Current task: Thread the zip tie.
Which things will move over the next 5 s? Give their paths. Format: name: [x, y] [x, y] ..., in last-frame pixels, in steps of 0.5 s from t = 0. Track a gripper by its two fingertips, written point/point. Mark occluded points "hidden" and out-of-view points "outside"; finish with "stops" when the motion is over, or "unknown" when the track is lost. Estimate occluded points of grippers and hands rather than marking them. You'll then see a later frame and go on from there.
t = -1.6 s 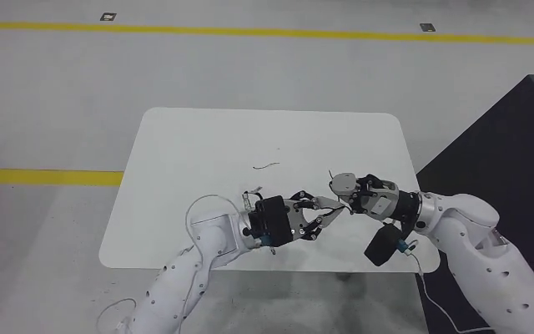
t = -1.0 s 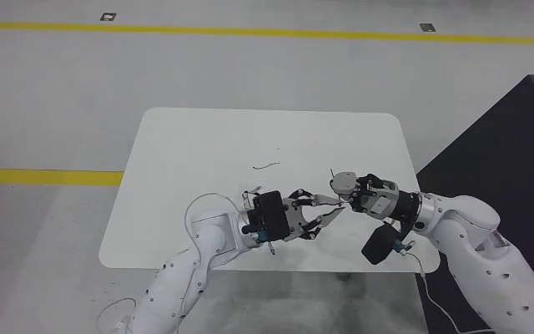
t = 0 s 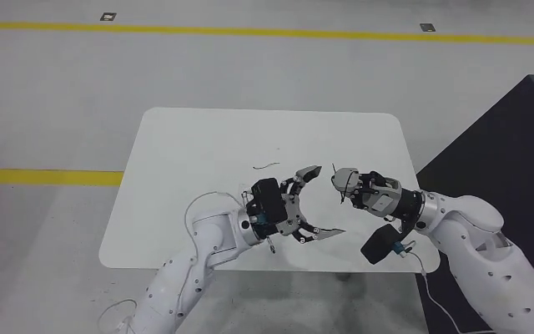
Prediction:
robot's left gripper: [317, 163]/[344, 235] [312, 172]/[335, 222] [299, 167]/[329, 222] [314, 180]/[330, 206] [317, 191]/[331, 215] [324, 196]/[337, 218] [330, 195]/[340, 212] [334, 198]/[340, 208] [338, 200]/[338, 201] [338, 207]/[338, 208] [340, 209]/[340, 210]

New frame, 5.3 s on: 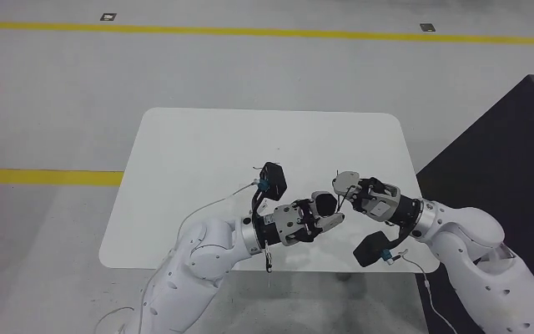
robot's left gripper: [336, 200]/[344, 218] [338, 204]/[342, 212] [338, 206]/[342, 214] [340, 207]/[343, 212] [342, 207]/[345, 214] [343, 211]/[344, 212] [340, 210]/[340, 210] [340, 209]/[340, 209] [331, 203]/[331, 203] [320, 199]/[320, 200] [323, 195]/[323, 195]
robot's right gripper: [330, 182]/[331, 182] [332, 179]/[332, 179] [334, 179]/[334, 178] [334, 180]/[334, 179] [335, 180]/[335, 180] [335, 182]/[336, 182] [338, 177]/[338, 177] [337, 169]/[337, 169] stops

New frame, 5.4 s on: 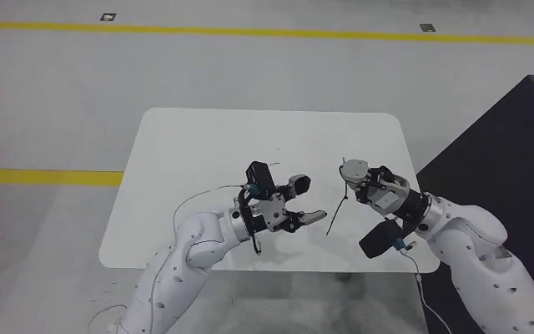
black zip tie: [343, 197] [349, 188] [311, 183] [310, 216] [312, 196] [312, 183] [297, 168] [264, 163] [260, 156] [254, 175] [245, 191]
robot's left gripper: [307, 178]/[326, 217] [236, 154]/[268, 180] [236, 154]/[269, 180] [236, 154]/[269, 180] [236, 154]/[269, 180] [236, 154]/[269, 180] [218, 146]/[253, 167] [219, 146]/[253, 168] [219, 146]/[253, 168] [186, 142]/[220, 153] [185, 142]/[218, 151]
robot's right gripper: [337, 169]/[337, 168] [344, 159]/[344, 158] [297, 153]/[298, 152] [285, 182]/[285, 182] [300, 149]/[301, 149] [304, 149]/[305, 148] [309, 144]/[309, 144] [274, 145]/[274, 145] [272, 137]/[272, 137] [263, 156]/[263, 156] [254, 174]/[254, 174]

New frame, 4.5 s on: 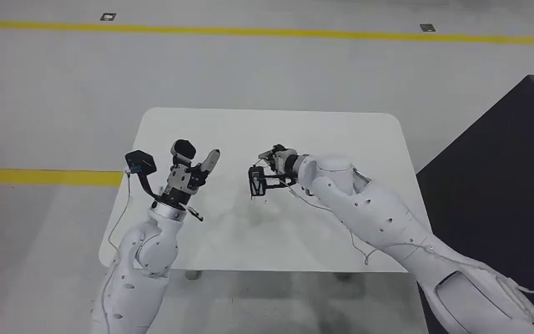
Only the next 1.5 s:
black zip tie: [254, 175] [245, 191] [239, 199] [239, 197]
robot's right gripper: [263, 156]/[263, 156] [254, 174]/[254, 174] [250, 183]/[248, 179] [258, 166]/[248, 126]

